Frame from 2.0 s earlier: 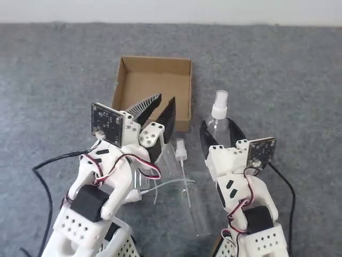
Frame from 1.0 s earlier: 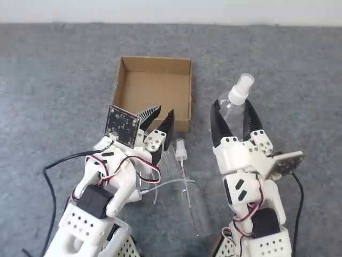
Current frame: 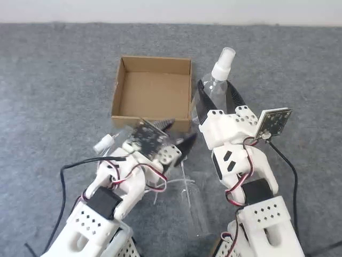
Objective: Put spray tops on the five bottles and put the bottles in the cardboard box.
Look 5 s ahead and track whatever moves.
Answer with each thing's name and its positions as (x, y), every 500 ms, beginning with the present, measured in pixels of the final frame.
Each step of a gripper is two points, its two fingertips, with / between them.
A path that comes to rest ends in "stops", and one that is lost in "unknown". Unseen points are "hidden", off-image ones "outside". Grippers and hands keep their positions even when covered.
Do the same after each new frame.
clear bottle with white spray top: (214, 88) (206, 99) (201, 104) (195, 103) (192, 106) (198, 108) (203, 110) (204, 111) (204, 113) (198, 106) (188, 94)
left gripper: (175, 119)/(197, 133) (163, 109)/(187, 120) (159, 105)/(183, 115) (165, 109)/(186, 121) (167, 111)/(188, 124) (150, 106)/(174, 115) (107, 103)/(125, 104) (83, 106)/(89, 105) (79, 109)/(83, 109) (79, 111)/(82, 111) (80, 112)/(83, 112)
right gripper: (200, 80)/(227, 80) (192, 92)/(220, 92) (188, 98)/(216, 96) (182, 97)/(212, 96) (179, 99)/(210, 99) (185, 101)/(216, 102) (191, 103)/(219, 104) (191, 104)/(219, 105) (191, 105)/(218, 106) (184, 99)/(211, 98) (173, 87)/(200, 84)

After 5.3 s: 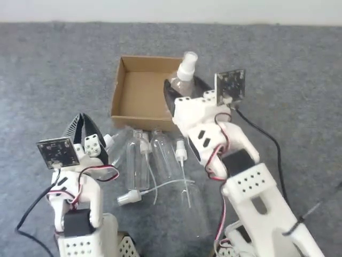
clear bottle with white spray top: (182, 87) (166, 70) (152, 56) (146, 54) (139, 55) (137, 59) (134, 63) (133, 63) (134, 62) (135, 60) (137, 58)
right gripper: (166, 79)/(193, 76) (150, 63)/(177, 60) (137, 50)/(163, 47) (131, 48)/(155, 45) (127, 50)/(149, 46) (123, 54)/(145, 49) (120, 58)/(140, 52) (119, 58)/(139, 52) (121, 62)/(142, 56) (125, 69)/(147, 62) (129, 77)/(152, 68)

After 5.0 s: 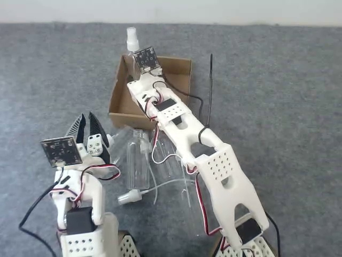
clear plastic bottle: (138, 161) (138, 161) (138, 161) (138, 161) (138, 161) (138, 161) (138, 161) (138, 161) (138, 161) (134, 162) (128, 169)
white spray top with tube: (145, 192) (145, 192) (145, 192) (145, 192) (145, 192) (145, 192) (145, 192) (145, 192) (145, 192) (145, 194) (145, 201)
white spray top with tube: (148, 158) (148, 158) (148, 158) (148, 158) (148, 158) (148, 158) (148, 158) (148, 158) (148, 158) (144, 158) (140, 159)
right gripper: (129, 77)/(152, 68) (130, 78)/(153, 69) (133, 84)/(155, 75) (137, 90)/(159, 81) (145, 97)/(166, 88) (153, 106)/(174, 97) (160, 117)/(181, 108) (156, 132)/(177, 122) (152, 147)/(173, 137) (150, 157)/(171, 147) (151, 158)/(170, 150)

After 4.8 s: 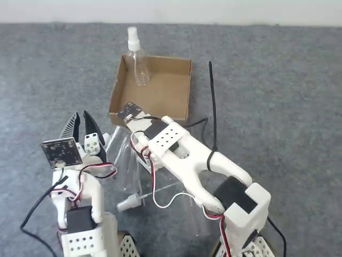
clear plastic bottle: (163, 157) (164, 158) (181, 157) (198, 156) (210, 163) (221, 169) (227, 171) (227, 171) (226, 171) (226, 171) (227, 168)
clear plastic bottle: (129, 165) (127, 176) stops
white spray top with tube: (144, 197) (146, 208) stops
right gripper: (150, 159)/(170, 149) (153, 157)/(170, 150) (170, 155)/(188, 149) (187, 153)/(206, 148) (199, 159)/(217, 154) (210, 165)/(229, 160) (216, 168)/(235, 162) (216, 168)/(234, 162) (215, 168)/(234, 162) (212, 169)/(235, 162) (211, 163)/(236, 156)

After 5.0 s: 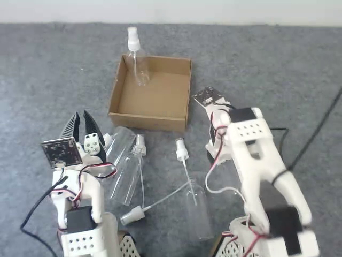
clear plastic bottle: (227, 168) (231, 171) (235, 169) (237, 164) (248, 156) (260, 148) (261, 147) (264, 147) stops
left gripper: (77, 111)/(84, 110) (77, 111)/(84, 110) (78, 112)/(86, 111) (90, 114)/(99, 113) (116, 119)/(128, 122) (124, 125)/(137, 128) (145, 138)/(159, 141) (160, 143)/(174, 146) (172, 145)/(187, 147) (175, 146)/(190, 147) (175, 146)/(190, 146)
right gripper: (211, 163)/(236, 156) (217, 164)/(240, 157) (217, 159)/(241, 151) (215, 149)/(239, 142) (228, 139)/(252, 136) (241, 132)/(266, 132) (244, 131)/(269, 131) (249, 130)/(274, 131) stops

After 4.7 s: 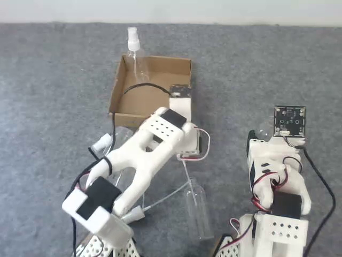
clear plastic bottle: (266, 147) (266, 147) (266, 147) (266, 147) (266, 147) (266, 147) (265, 147) (261, 146) (252, 145) (248, 145) (247, 145)
clear plastic bottle: (198, 210) (198, 210) (197, 211) (194, 211) (191, 213) (189, 216) (188, 218) (185, 217) stops
white spray top with tube: (184, 162) (184, 162) (184, 163) (182, 163) (179, 163) (176, 159) (169, 151) (158, 146) (154, 139) (144, 130) (136, 124)
left gripper: (176, 146)/(191, 147) (174, 145)/(189, 145) (175, 145)/(188, 145) (178, 147)/(186, 147) (176, 146)/(185, 146) (173, 141)/(181, 141) (164, 132)/(172, 132) (149, 126)/(157, 124) (143, 117)/(152, 113) (132, 107)/(142, 102) (123, 103)/(134, 99)
right gripper: (252, 130)/(276, 131) (252, 130)/(276, 131) (252, 130)/(276, 131) (252, 130)/(276, 131) (252, 130)/(276, 131) (252, 130)/(276, 131) (250, 130)/(275, 131) (246, 130)/(270, 130) (236, 131)/(261, 130) (232, 131)/(257, 130) (232, 131)/(257, 130)

